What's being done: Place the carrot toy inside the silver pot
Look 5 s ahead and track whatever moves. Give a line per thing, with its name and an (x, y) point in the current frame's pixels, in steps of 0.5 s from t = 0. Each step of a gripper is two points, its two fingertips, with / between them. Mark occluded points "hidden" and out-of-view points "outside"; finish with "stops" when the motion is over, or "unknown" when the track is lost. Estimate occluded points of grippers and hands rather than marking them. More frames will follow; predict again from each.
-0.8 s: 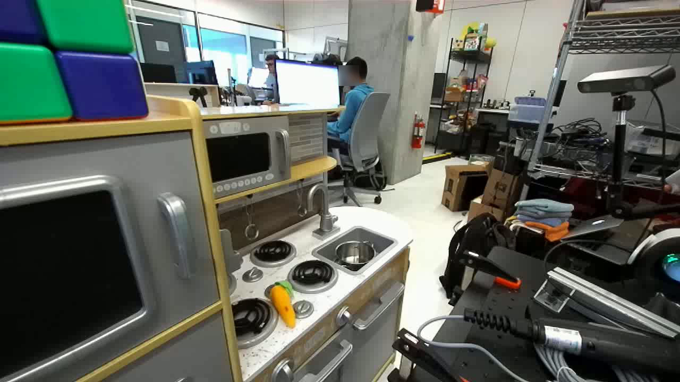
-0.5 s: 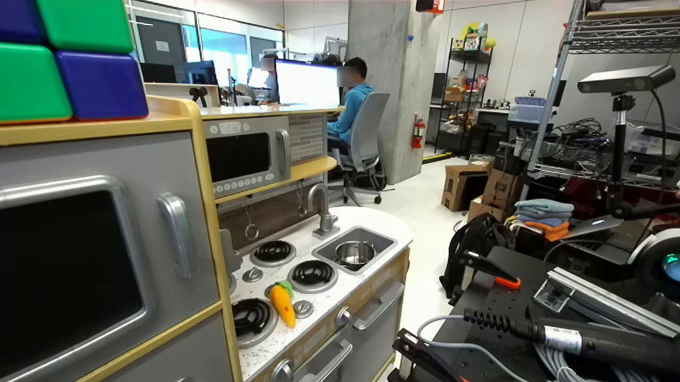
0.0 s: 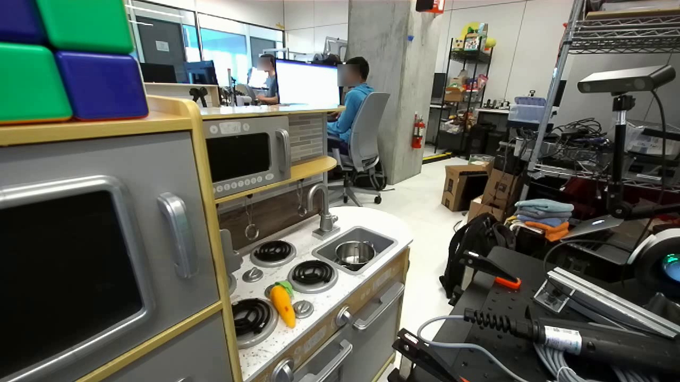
gripper: (423, 10)/outside (423, 10)/outside (392, 19)/outside (351, 119)/(301, 115) (348, 171)/(305, 173) (357, 175)/(316, 181) (352, 220)/(316, 238) (324, 269)/(286, 275) (316, 273)/(278, 275) (311, 277)/(272, 280) (307, 280)/(270, 285)

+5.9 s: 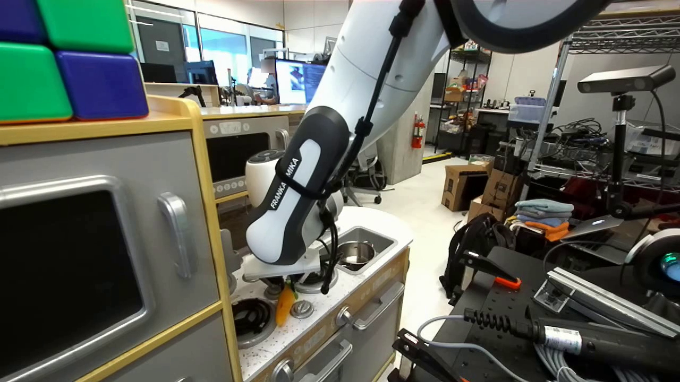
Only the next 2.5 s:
orange carrot toy: (286, 300) (314, 265) (342, 230) (355, 216) (352, 216) (346, 215)
gripper: (294, 290)/(285, 291) (311, 240)/(308, 240) (358, 210)/(355, 209) (370, 217)/(367, 216) (367, 218)/(365, 217) (361, 217)/(354, 212)

